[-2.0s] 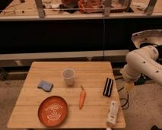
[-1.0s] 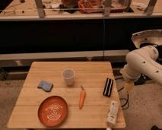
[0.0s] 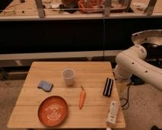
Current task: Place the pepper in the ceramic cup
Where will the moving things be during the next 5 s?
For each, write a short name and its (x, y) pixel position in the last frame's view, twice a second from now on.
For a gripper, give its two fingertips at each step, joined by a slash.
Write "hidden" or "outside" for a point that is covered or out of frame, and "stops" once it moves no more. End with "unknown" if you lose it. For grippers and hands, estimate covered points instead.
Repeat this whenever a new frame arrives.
robot's right gripper: (119, 92)/(113, 74) (111, 92)/(103, 75) (106, 92)/(97, 76) (104, 93)/(93, 77) (102, 93)/(90, 79) (101, 93)/(86, 81) (99, 93)/(84, 82) (97, 93)/(81, 84) (95, 95)/(79, 87) (93, 97)/(76, 90) (91, 99)/(75, 94)

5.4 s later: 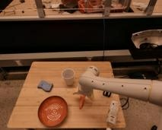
robot's right gripper: (91, 101)/(74, 96) (90, 104)/(74, 100) (90, 105)/(74, 100) (90, 104)/(74, 100) stops

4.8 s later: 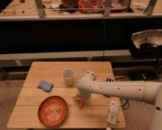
orange pepper: (83, 98) (83, 98) (83, 98) (82, 98) (82, 94) (82, 88) (81, 83) (78, 79) (76, 75) (74, 73) (72, 71)
robot's right gripper: (88, 104)/(74, 100) (87, 104)/(74, 100) (87, 104)/(74, 100) (82, 103)/(79, 103) (81, 98)/(80, 98) (81, 92)/(80, 92) (80, 88)/(79, 88) (78, 84)/(77, 84) (75, 80)/(74, 80) (72, 77)/(71, 77) (69, 76)/(68, 76)

